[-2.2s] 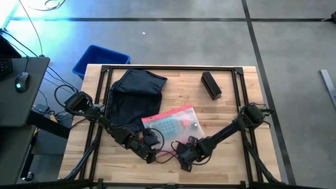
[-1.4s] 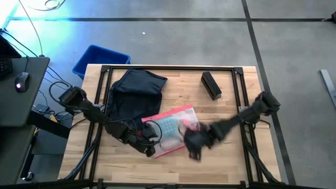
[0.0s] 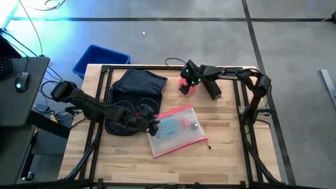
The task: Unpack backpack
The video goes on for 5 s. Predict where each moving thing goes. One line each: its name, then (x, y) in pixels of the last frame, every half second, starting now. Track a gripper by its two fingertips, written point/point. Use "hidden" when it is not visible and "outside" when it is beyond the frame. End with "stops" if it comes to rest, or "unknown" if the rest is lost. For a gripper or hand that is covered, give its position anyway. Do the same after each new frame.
light blue calculator: (165, 128) (165, 128) (165, 128) (164, 127) (165, 128) (166, 128) (167, 129) (170, 131) (169, 133) stops
robot's left gripper: (156, 118)/(159, 121) (157, 116)/(158, 120) (157, 128)/(157, 132) (158, 140)/(158, 145) (165, 138)/(166, 145) (168, 132)/(170, 139) (171, 133)/(171, 133) (177, 129)/(177, 129) (178, 133)/(178, 133) (171, 133)/(171, 133) (175, 132)/(175, 132)
robot's right gripper: (180, 89)/(185, 82) (181, 136)/(181, 127) (188, 152)/(187, 143) (185, 136)/(185, 132) (178, 134)/(178, 134) (177, 135)/(177, 135) (187, 142)/(187, 139) (189, 149)/(190, 143) (189, 138)/(190, 133) (182, 134)/(184, 129) (182, 126)/(186, 120)

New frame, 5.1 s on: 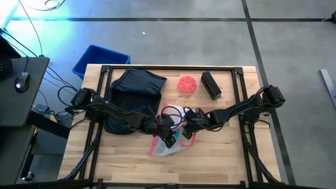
translucent pouch with pink trim: (172, 130) (167, 132) (163, 133) (158, 135) (159, 133) (160, 131) (159, 132) (160, 134) (160, 131) (162, 136) (164, 140)
light blue calculator: (170, 135) (165, 137) (161, 138) (157, 139) (158, 137) (158, 135) (158, 135) (158, 136) (158, 135) (161, 137) (164, 138)
robot's left gripper: (176, 132)/(176, 132) (174, 134)/(174, 134) (170, 139)/(170, 139) (162, 133)/(162, 133) (165, 132)/(165, 132) (167, 133)/(167, 133) (167, 136)/(167, 136) (166, 137)/(166, 137) (165, 134)/(165, 134) (170, 138)/(170, 138) (169, 140)/(169, 140)
robot's right gripper: (182, 125)/(186, 119) (174, 122)/(178, 112) (168, 125)/(170, 117) (178, 128)/(178, 128) (182, 137)/(182, 137) (178, 129)/(183, 122) (171, 124)/(176, 117) (173, 123)/(176, 120) (174, 133)/(174, 132) (172, 136)/(174, 131) (169, 131)/(173, 124)

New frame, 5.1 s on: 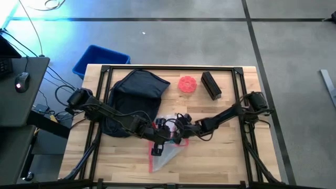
translucent pouch with pink trim: (165, 141) (160, 137) (160, 132) (159, 132) (160, 132) (161, 133) (162, 137) stops
light blue calculator: (164, 139) (162, 138) (161, 136) (161, 136) (163, 136) (166, 137) (167, 139) (168, 141) (168, 141) (171, 142) (176, 141)
small pink item: hidden hidden (166, 120) (165, 120) hidden hidden hidden (162, 126) stops
robot's left gripper: (169, 140)/(169, 140) (164, 137)/(164, 137) (162, 135)/(162, 135) (163, 135)/(163, 135) (162, 134)/(162, 134) (156, 132)/(156, 132) (158, 139)/(158, 139) (156, 146)/(156, 146) (158, 144)/(158, 144) (160, 142)/(160, 142) (157, 139)/(157, 139)
robot's right gripper: (169, 130)/(173, 123) (175, 130)/(175, 130) (178, 140)/(178, 140) (167, 131)/(168, 128) (165, 130)/(165, 130) (178, 134)/(178, 134) (180, 133)/(180, 133) (178, 138)/(181, 135) (175, 141)/(178, 138) (172, 145)/(175, 143) (178, 145)/(179, 144)

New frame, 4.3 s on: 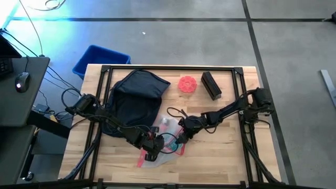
light blue calculator: (169, 142) (174, 141) (189, 143) (192, 132) (185, 110) (177, 89) (177, 83) (181, 86) (179, 87) (177, 85) (175, 86)
robot's right gripper: (175, 143)/(178, 140) (173, 144)/(174, 144) (195, 148)/(195, 147) (196, 126)/(196, 126) (191, 88)/(192, 89) (176, 84)/(177, 85) (175, 83)/(177, 85) (187, 89)/(191, 90) (185, 85)/(189, 86) (182, 82)/(186, 81) (181, 86)/(184, 85)

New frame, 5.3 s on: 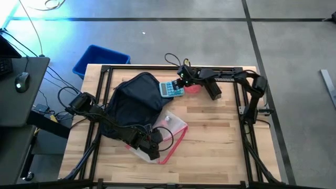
translucent pouch with pink trim: (158, 137) (159, 135) (161, 138) (162, 140) (161, 143) (161, 144) (161, 140) (161, 136) (160, 134) stops
coiled white cable: hidden hidden hidden hidden hidden hidden hidden hidden (185, 130) (187, 112) (189, 95)
small pink item: (164, 124) (165, 122) hidden hidden hidden hidden hidden hidden (178, 135) (177, 134) (175, 133)
robot's left gripper: (160, 141)/(160, 141) (162, 138)/(162, 138) (167, 145)/(167, 145) (169, 144)/(169, 144) (169, 145)/(169, 145) (168, 145)/(168, 145) (163, 140)/(163, 140) (163, 139)/(163, 139) (163, 138)/(163, 138) (161, 134)/(161, 134) (160, 133)/(160, 133)
robot's right gripper: (178, 83)/(182, 82) (176, 98)/(178, 93) (185, 148)/(184, 142) (176, 143)/(177, 137) (172, 139)/(172, 133) (170, 141)/(170, 133) (174, 138)/(174, 138) (183, 144)/(183, 144) (189, 138)/(189, 138) (199, 131)/(199, 131) (199, 89)/(199, 89)

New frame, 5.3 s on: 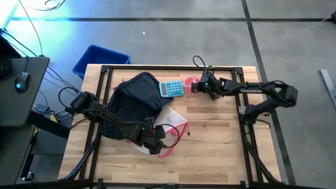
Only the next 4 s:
small pink item: (174, 132) (177, 133) (180, 135) (183, 136) (182, 135) (184, 132) (194, 122) (188, 113) (182, 103)
robot's left gripper: (160, 133)/(160, 133) (160, 134)/(160, 134) (162, 134)/(162, 134) (167, 137)/(167, 137) stops
robot's right gripper: (195, 86)/(195, 86) (201, 82)/(204, 80) (189, 117)/(191, 112) (183, 144)/(183, 136) (178, 140)/(180, 131) (178, 135)/(179, 132) (195, 116)/(197, 112) (180, 104)/(182, 102) (179, 104)/(185, 100)

